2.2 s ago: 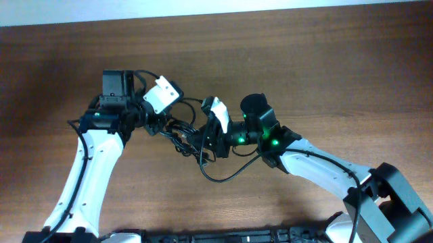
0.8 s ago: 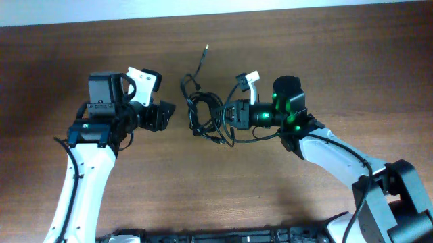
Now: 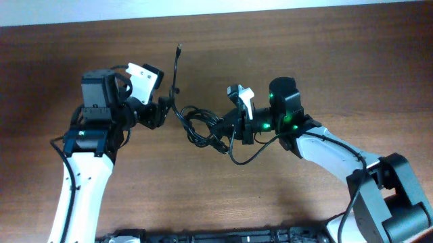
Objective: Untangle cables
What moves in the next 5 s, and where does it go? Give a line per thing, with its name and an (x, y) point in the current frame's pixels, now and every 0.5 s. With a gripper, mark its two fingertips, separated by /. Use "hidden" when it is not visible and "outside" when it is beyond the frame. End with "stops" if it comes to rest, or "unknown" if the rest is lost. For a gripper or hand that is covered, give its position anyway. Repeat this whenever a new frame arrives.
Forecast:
short black cable: (191, 111) (192, 112) (203, 114) (206, 117) (194, 114) (197, 108) (199, 116) (196, 117) (189, 110) (191, 106) (200, 107)
coiled black cable with metal plug: (203, 130) (203, 130) (205, 131) (209, 136) (205, 132) (208, 125) (208, 130) (211, 128) (207, 125) (206, 121) (210, 117)
coiled black cable with dark plug: (203, 130) (203, 130) (205, 131) (209, 136) (204, 131) (206, 123) (208, 128) (211, 126) (207, 123) (206, 120) (210, 117)
robot's left gripper: (154, 91)/(173, 100) (158, 110)/(178, 110) (172, 103)/(190, 108) (185, 117)/(193, 123) (138, 105)/(140, 103) (144, 111)/(166, 93) (183, 128)/(206, 108) (189, 131)/(197, 124) (188, 123)/(188, 123) (195, 115)/(195, 115) (184, 114)/(203, 102)
robot's right gripper: (211, 129)/(211, 128) (211, 129)/(211, 128) (211, 129)/(211, 128) (212, 135)/(212, 135) (212, 134)/(212, 133) (212, 127)/(212, 127) (212, 132)/(212, 132) (217, 128)/(217, 128) (215, 133)/(215, 132) (206, 118)/(206, 119) (211, 110)/(212, 110)

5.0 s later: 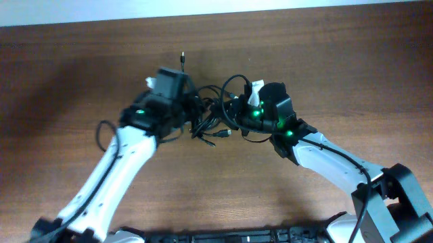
short black cable: (200, 107) (186, 99) (188, 100) (187, 101) (184, 105) (190, 107) (195, 108) (189, 108) (184, 108) (182, 108) (198, 111)
coiled black cable with metal plug: (210, 117) (202, 113) (202, 118) (202, 119) (203, 121) (205, 122) (207, 124) (206, 123) (204, 122) (205, 122) (213, 126)
coiled black cable with dark plug: (210, 117) (202, 113) (202, 118) (202, 119) (203, 121) (205, 122) (207, 124) (206, 123) (204, 122) (205, 122) (213, 126)
robot's left gripper: (184, 114)/(203, 102) (164, 118)/(183, 118) (169, 106)/(187, 102) (167, 113)/(183, 85) (179, 107)/(179, 106) (177, 98)/(177, 98) (197, 98)/(197, 98) (204, 99)/(204, 99) (196, 100)/(197, 99) (188, 96)/(188, 96) (207, 102)/(208, 102)
robot's right gripper: (211, 110)/(212, 110) (211, 109)/(211, 109) (210, 113)/(210, 113) (210, 114)/(210, 114) (210, 123)/(210, 123) (216, 120)/(216, 120) (210, 115)/(210, 115) (213, 107)/(213, 108) (241, 85)/(263, 85) (210, 128)/(223, 116) (209, 120)/(210, 120)

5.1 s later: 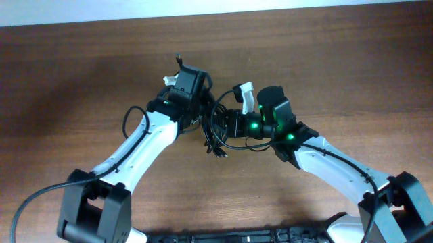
short black cable: (202, 111) (193, 109) (179, 108) (167, 114) (177, 120) (196, 121) (221, 119) (219, 117) (202, 107) (183, 104) (181, 112)
coiled black cable with metal plug: (215, 127) (210, 130) (196, 130) (181, 133) (189, 139) (204, 135) (222, 125) (220, 121) (209, 105) (194, 100) (191, 109)
coiled black cable with dark plug: (215, 127) (210, 130) (196, 129) (181, 131) (190, 137) (204, 134) (222, 125) (220, 121) (209, 105) (194, 100) (191, 109)
robot's left gripper: (208, 102)/(208, 102) (214, 102)/(214, 102) (189, 99)/(190, 99) (187, 96)/(187, 95) (199, 107)/(199, 107) (195, 117)/(211, 98) (188, 109)/(211, 103) (192, 94)/(210, 99) (191, 103)/(192, 103) (127, 103)/(127, 103) (191, 103)/(192, 103)
robot's right gripper: (210, 121)/(210, 121) (195, 132)/(202, 124) (188, 136)/(205, 116) (197, 144)/(211, 123) (186, 148)/(194, 128) (202, 130)/(202, 130) (224, 127)/(224, 127) (227, 126)/(227, 126) (209, 121)/(209, 121) (252, 95)/(254, 96) (205, 127)/(226, 111)

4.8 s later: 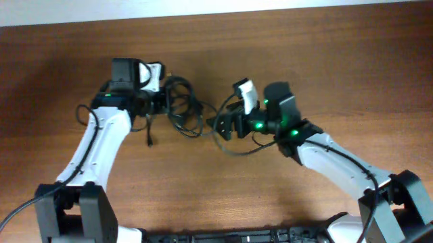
short black cable: (173, 109) (191, 115) (202, 98) (204, 100) (206, 101) (184, 94) (187, 99) (193, 105) (196, 105) (208, 101) (198, 100)
coiled black cable with metal plug: (185, 108) (202, 111) (215, 100) (213, 102) (211, 105) (195, 104) (196, 111) (200, 116) (201, 117) stops
coiled black cable with dark plug: (185, 108) (202, 111) (223, 91) (218, 101) (213, 111) (201, 107) (201, 109) (203, 112) (204, 113) (206, 115) (202, 111)
robot's left gripper: (172, 99)/(173, 99) (194, 102)/(194, 102) (180, 97)/(181, 97) (184, 91)/(184, 91) (202, 93)/(203, 93) (171, 86)/(172, 86) (158, 79)/(161, 77) (152, 100)/(173, 78) (184, 68)/(184, 68) (201, 72)/(201, 72) (170, 52)/(170, 52)
robot's right gripper: (208, 121)/(226, 108) (212, 118)/(213, 118) (256, 103)/(257, 103) (207, 121)/(218, 110) (196, 118)/(196, 118) (254, 99)/(254, 99) (267, 103)/(289, 104) (256, 103)/(278, 100) (258, 98)/(281, 96) (246, 104)/(267, 101) (196, 111)/(216, 94)

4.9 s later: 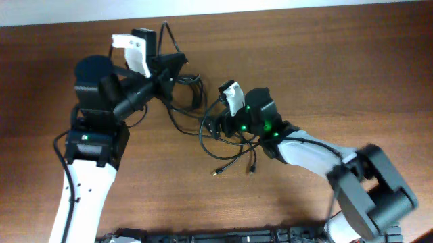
short black cable: (200, 105) (191, 84) (182, 85) (186, 91) (147, 111) (132, 127) (131, 129) (131, 128) (134, 128) (137, 127) (111, 120)
coiled black cable with metal plug: (204, 118) (202, 119) (191, 124) (181, 131) stops
coiled black cable with dark plug: (202, 111) (204, 113) (199, 124) (191, 138) stops
robot's left gripper: (182, 58)/(182, 58) (155, 49)/(155, 49) (138, 83)/(138, 83) (151, 87)/(151, 87) (112, 97)/(112, 97) (102, 114)/(110, 103) (103, 151)/(116, 122) (88, 164)/(106, 138) (103, 146)/(112, 134) (103, 136)/(103, 136) (52, 122)/(55, 115)
robot's right gripper: (199, 118)/(219, 100) (198, 77)/(199, 76) (201, 74)/(201, 74) (219, 49)/(219, 49) (146, 100)/(146, 100) (147, 147)/(168, 130) (217, 122)/(244, 120) stops

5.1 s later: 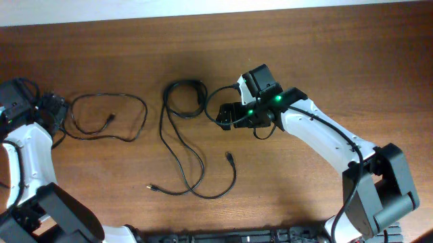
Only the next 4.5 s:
short black cable: (105, 118) (107, 118) (108, 116) (86, 100) (42, 72) (40, 76) stops
coiled black cable with dark plug: (191, 138) (191, 138) (191, 138) (191, 138) (191, 138) (191, 138) (191, 138) (191, 138) (191, 138) (186, 115)
robot's left gripper: (47, 134)/(61, 105) (85, 150)/(96, 124) (88, 133)/(90, 130) (37, 83)/(37, 83) (9, 95)/(9, 93) (31, 102)/(40, 69) (115, 106)/(142, 85) (149, 150)/(172, 135) (165, 137)/(165, 137) (158, 90)/(158, 90)
robot's right gripper: (217, 121)/(244, 119) (217, 121)/(244, 120) (217, 122)/(244, 120) (217, 122)/(244, 120) (217, 121)/(244, 120) (217, 121)/(244, 119) (215, 118)/(241, 116) (220, 113)/(248, 111) (218, 107)/(245, 105) (190, 131)/(213, 122)

